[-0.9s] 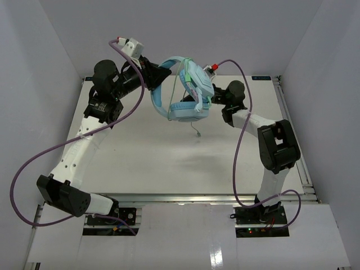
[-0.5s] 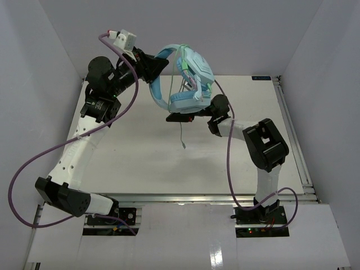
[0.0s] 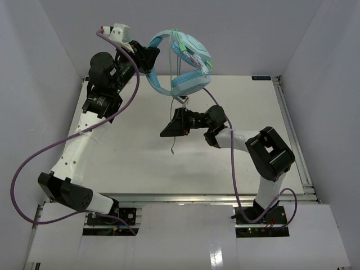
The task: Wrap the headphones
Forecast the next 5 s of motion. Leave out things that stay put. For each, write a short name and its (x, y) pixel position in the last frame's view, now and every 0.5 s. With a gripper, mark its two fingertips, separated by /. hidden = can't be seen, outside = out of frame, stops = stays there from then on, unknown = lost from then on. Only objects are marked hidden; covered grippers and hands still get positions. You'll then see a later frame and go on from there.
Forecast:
light blue headphones with green cable: (180, 64) (177, 52) (176, 61) (176, 70) (175, 85) (178, 106) (181, 125) (183, 129) stops
robot's left gripper: (155, 48)/(158, 48) (147, 41)/(150, 41) (145, 40)/(148, 39) (146, 48)/(150, 48) (152, 81)/(156, 81) (162, 97)/(164, 98) (170, 113)/(172, 115) (175, 112)/(177, 114) (175, 112)/(177, 113) (175, 115)/(177, 116) (173, 114)/(175, 116)
robot's right gripper: (161, 134)/(160, 134) (167, 142)/(166, 140) (169, 143)/(168, 140) (167, 138)/(167, 138) (174, 117)/(174, 116) (189, 120)/(189, 119) (197, 105)/(197, 105) (199, 99)/(199, 99) (198, 104)/(200, 98) (200, 107)/(204, 93) (204, 116)/(210, 98)

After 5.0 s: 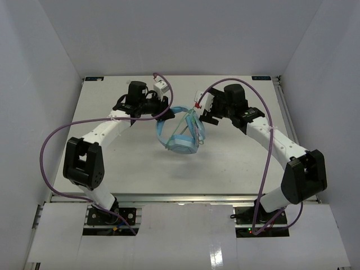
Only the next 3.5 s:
light blue headphones with green cable: (181, 130) (178, 123) (176, 120) stops
robot's left gripper: (173, 114)/(175, 116) (167, 110)/(169, 111) (158, 110)/(161, 111) (160, 116)/(162, 116) (158, 114)/(165, 115) (153, 105)/(166, 107) (138, 101)/(154, 102) (123, 126)/(140, 133)
robot's right gripper: (204, 116)/(210, 98) (210, 121)/(217, 103) (215, 122)/(225, 103) (218, 130)/(229, 112) (218, 131)/(229, 113) (219, 131)/(231, 113) (223, 129)/(237, 116) (233, 126)/(251, 118)

